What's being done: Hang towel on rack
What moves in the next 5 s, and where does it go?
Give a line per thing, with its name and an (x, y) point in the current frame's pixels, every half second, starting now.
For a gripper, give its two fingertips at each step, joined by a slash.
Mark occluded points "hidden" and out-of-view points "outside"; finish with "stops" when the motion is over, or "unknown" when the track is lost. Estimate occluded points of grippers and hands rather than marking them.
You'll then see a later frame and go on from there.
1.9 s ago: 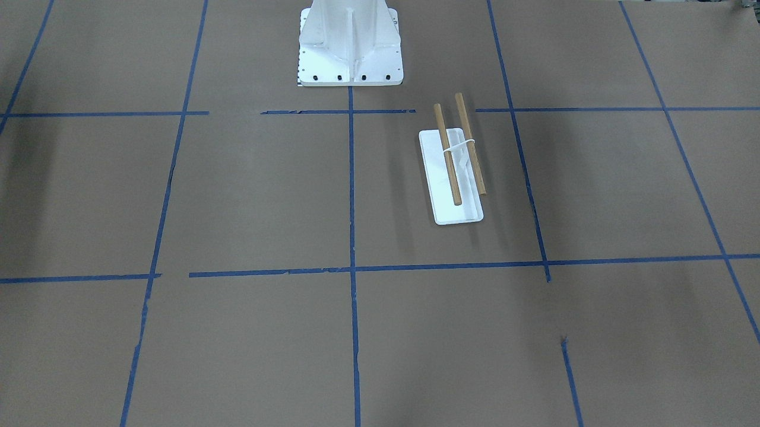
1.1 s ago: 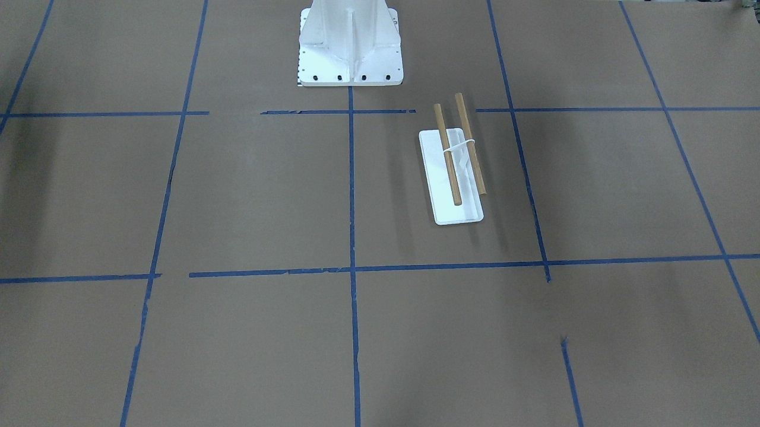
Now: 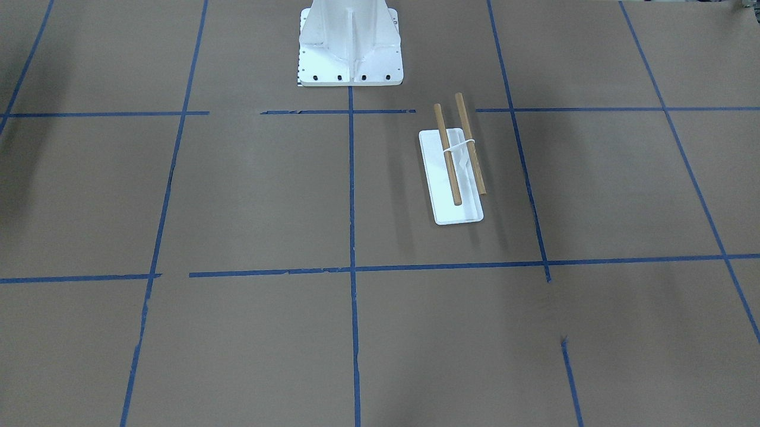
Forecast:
purple towel: hidden hidden hidden hidden hidden hidden hidden (221, 158) (271, 142) (327, 129) (339, 135)
robot's left gripper: outside outside outside outside outside outside outside (740, 168)/(701, 157) (649, 166)/(618, 156) (513, 143)/(486, 147) (429, 125)/(402, 140)
robot's right gripper: outside outside outside outside outside outside outside (115, 112)/(115, 112) (282, 75)/(282, 75) (325, 78)/(325, 78) (345, 89)/(344, 89)

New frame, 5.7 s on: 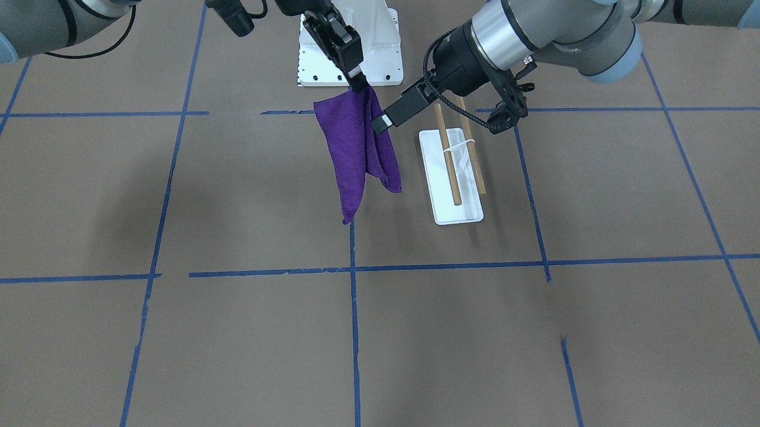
purple towel: (356, 145) (356, 143) (357, 143) (369, 144) (411, 144) (450, 143) (465, 144) (460, 149) (454, 154) stops
robot's left gripper: (397, 109)/(375, 127) (381, 108)/(365, 122) (369, 114)/(369, 114) (379, 113)/(378, 113) (423, 107)/(422, 107) (486, 105)/(485, 105) (518, 119)/(517, 119) (530, 142)/(522, 139) (561, 167)/(537, 159) (642, 193)/(611, 182) outside/(717, 190)
robot's right gripper: (360, 89)/(360, 89) (363, 88)/(363, 88) (363, 88)/(363, 88) (357, 87)/(342, 80) (335, 88)/(303, 77) (328, 94)/(296, 84) (327, 95)/(295, 84) (323, 98)/(291, 87) (246, 133)/(214, 119) (141, 166)/(96, 153) (50, 169)/outside

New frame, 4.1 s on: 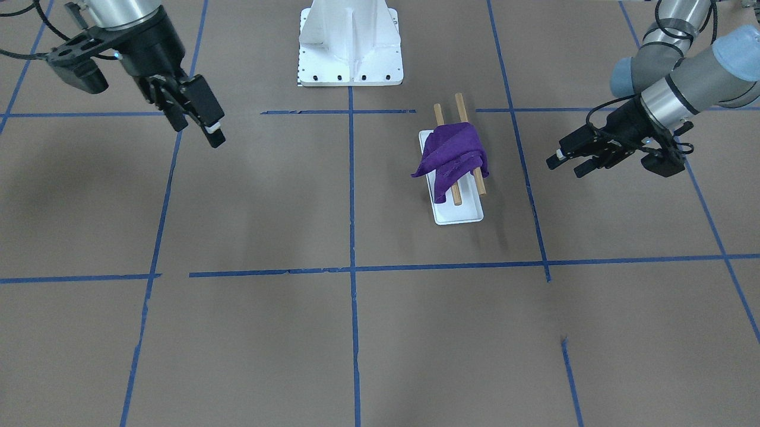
robot's left gripper: (576, 175)/(550, 167) (674, 198)/(639, 186) outside/(747, 187) outside outside outside outside outside/(749, 138) outside/(744, 137) stops
robot's right gripper: (216, 145)/(182, 131) (114, 169)/(66, 157) (17, 169)/outside outside outside stops

